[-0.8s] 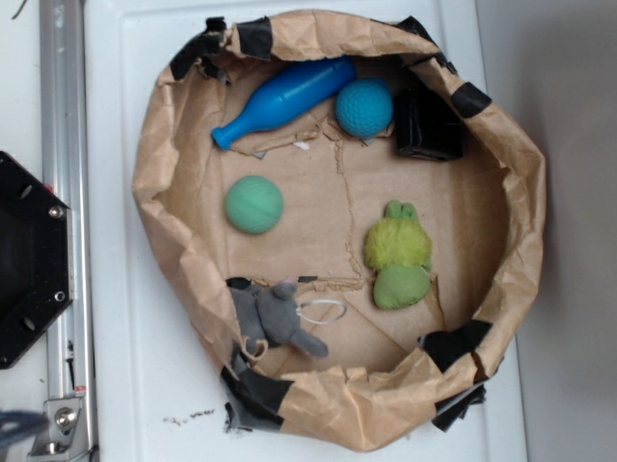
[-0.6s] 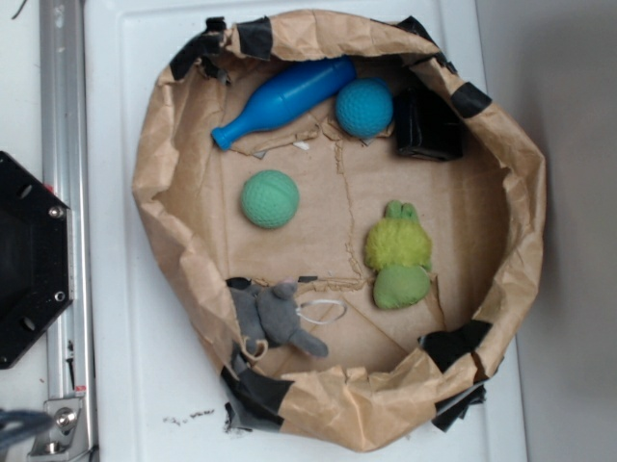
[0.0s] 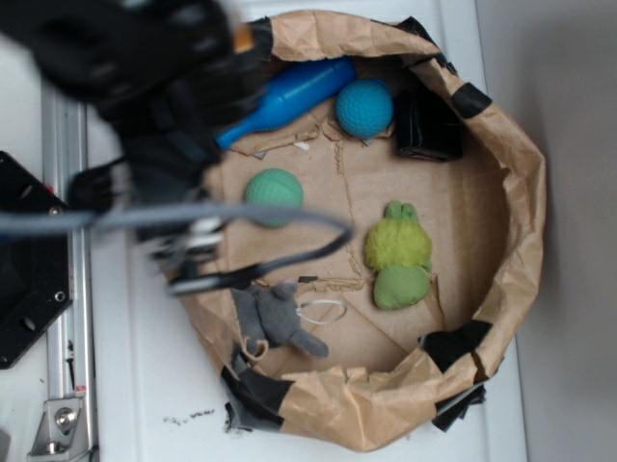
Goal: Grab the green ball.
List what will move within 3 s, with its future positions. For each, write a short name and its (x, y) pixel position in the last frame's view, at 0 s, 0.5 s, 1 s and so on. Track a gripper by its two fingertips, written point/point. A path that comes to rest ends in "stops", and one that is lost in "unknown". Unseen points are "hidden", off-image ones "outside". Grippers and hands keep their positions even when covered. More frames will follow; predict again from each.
green ball: (274, 197) (272, 198) hidden hidden hidden hidden (302, 182)
blue plastic bottle: (286, 98) (286, 98) (286, 96) (289, 93) (300, 89) stops
robot's right gripper: (168, 100)/(182, 224) (294, 131)/(313, 224) (254, 166)/(268, 253) (281, 162)/(270, 243) (284, 164)/(265, 240) (286, 174)/(274, 227) (304, 164)/(306, 219)

